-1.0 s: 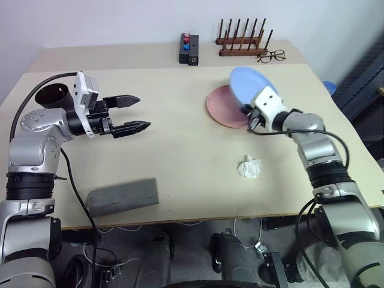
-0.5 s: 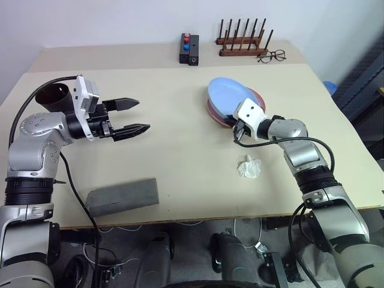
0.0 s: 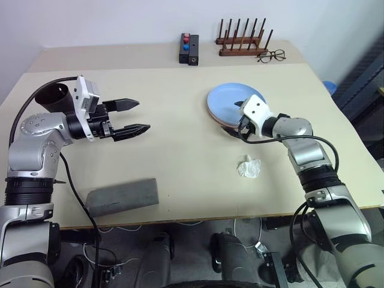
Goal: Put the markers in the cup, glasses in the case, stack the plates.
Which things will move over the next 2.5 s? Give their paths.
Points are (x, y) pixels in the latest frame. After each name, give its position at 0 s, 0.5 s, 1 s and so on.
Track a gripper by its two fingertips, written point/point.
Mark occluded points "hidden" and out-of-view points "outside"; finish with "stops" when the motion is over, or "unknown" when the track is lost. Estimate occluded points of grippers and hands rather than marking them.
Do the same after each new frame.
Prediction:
crumpled white tissue: (250, 167) (250, 167) (252, 170) (247, 138) (251, 101) (253, 107)
left gripper: (140, 103)/(151, 126) (142, 105)/(152, 127) (142, 105)/(152, 127) (142, 104)/(152, 127) (136, 102)/(147, 125) (126, 103)/(139, 125)
right gripper: (235, 103)/(221, 127) (245, 137)/(235, 159) (250, 160)/(246, 170) (246, 133)/(244, 136) (246, 94)/(240, 104) (243, 97)/(230, 118)

